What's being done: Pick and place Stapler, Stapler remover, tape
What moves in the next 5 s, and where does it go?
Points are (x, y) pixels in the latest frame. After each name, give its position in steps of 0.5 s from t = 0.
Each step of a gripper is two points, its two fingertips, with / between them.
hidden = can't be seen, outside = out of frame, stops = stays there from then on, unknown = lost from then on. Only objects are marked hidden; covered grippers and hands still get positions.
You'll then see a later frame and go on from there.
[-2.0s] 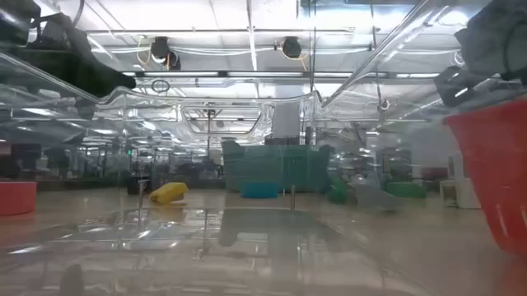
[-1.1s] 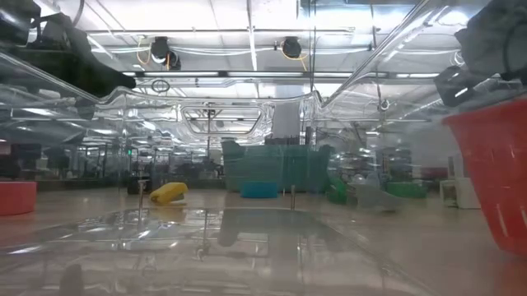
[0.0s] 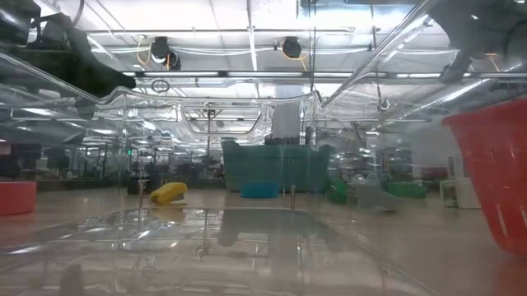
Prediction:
robot's left gripper: (136, 86)/(136, 84) (139, 73)/(139, 72) (118, 31)/(117, 28) (133, 45)/(134, 42) (155, 80)/(155, 80) (155, 96)/(155, 96) (146, 101)/(147, 101) (127, 151)/(145, 146) (141, 173)/(163, 168) (146, 173)/(160, 170) (163, 169)/(164, 169)
robot's right gripper: (416, 25)/(416, 26) (410, 42)/(410, 43) (410, 50)/(410, 51) (414, 42)/(414, 42) (395, 9)/(395, 9) outside (286, 9)/(291, 27) (276, 0)/(284, 33) outside/(285, 27) outside/(280, 15) outside/(280, 15)

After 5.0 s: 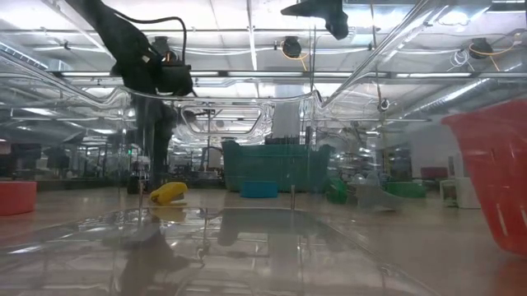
black stapler: (142, 185) (142, 185) (146, 185) (182, 183) (186, 183) stops
robot's left gripper: (163, 169)/(164, 169) (159, 170)/(160, 170) (164, 179)/(164, 179) (177, 182)/(177, 182) (184, 131)/(185, 131) (176, 148)/(170, 150) (174, 151)/(178, 158) (187, 149)/(174, 158) (191, 169)/(183, 180) (206, 153)/(202, 165) (201, 161)/(198, 171)
robot's right gripper: outside/(280, 15) outside/(278, 11) outside/(277, 7) outside/(277, 5) outside/(277, 5) outside/(277, 5) outside/(279, 5) outside/(279, 3) stops

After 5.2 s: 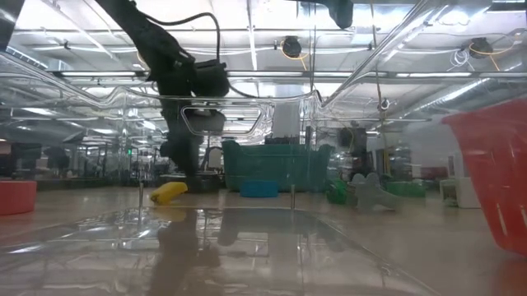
robot's left gripper: (196, 174)/(193, 183) (184, 179)/(184, 180) (197, 151)/(197, 151) (186, 128)/(187, 127) (192, 173)/(192, 173) (194, 166)/(194, 166) (191, 168)/(191, 168) (197, 166)/(197, 166) (190, 178)/(190, 178) (176, 192)/(176, 192) (177, 193)/(177, 193)
robot's right gripper: outside/(280, 1) outside/(280, 0) outside outside outside outside outside stops

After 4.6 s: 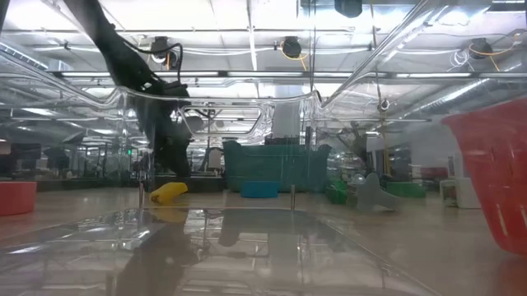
black stapler: (184, 183) (184, 183) (180, 183) (179, 183) (179, 183) (176, 183) (173, 182) (172, 155) (190, 111) (263, 86) (272, 137)
robot's left gripper: (177, 192)/(177, 192) (176, 193)/(176, 193) (185, 184)/(185, 184) (179, 140)/(180, 139) (137, 167)/(154, 166) (148, 184)/(159, 193) (157, 177)/(171, 184) (154, 181)/(161, 182) (188, 105)/(195, 98) (261, 92)/(267, 86) (263, 143)/(266, 140)

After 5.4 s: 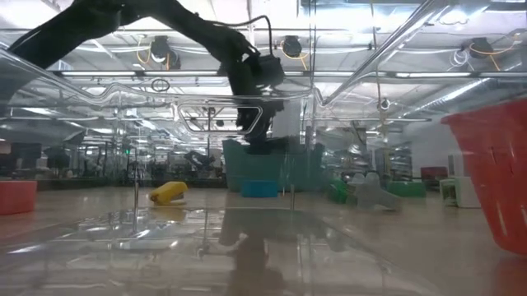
clear plastic bin: (230, 172) (227, 172) (227, 172) (219, 171) stops
robot's left gripper: (263, 150)/(265, 151) (262, 148)/(266, 149) (262, 148)/(265, 149) (265, 147)/(268, 149) (262, 147)/(265, 149) (266, 133)/(266, 133) (296, 78)/(296, 78) (275, 44)/(275, 44) (257, 46)/(257, 46) (184, 76)/(184, 76) (122, 102)/(125, 98)

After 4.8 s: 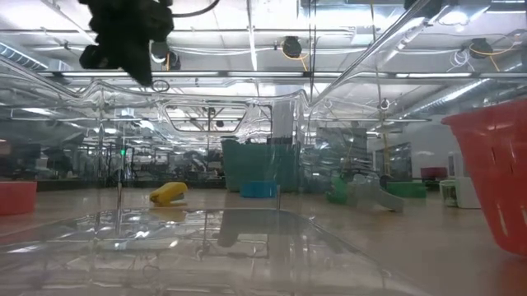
red tape roll: (15, 198) (15, 198) (15, 198) (15, 198) (15, 198) (70, 147) (163, 62) (218, 12) hidden hidden hidden
robot's left gripper: (149, 88)/(150, 87) (79, 120)/(83, 109) (30, 149)/(27, 145) outside outside outside (151, 83)/(154, 79) (244, 22)/(246, 16) outside outside outside
robot's right gripper: outside outside outside/(372, 5) outside outside outside outside outside outside outside outside

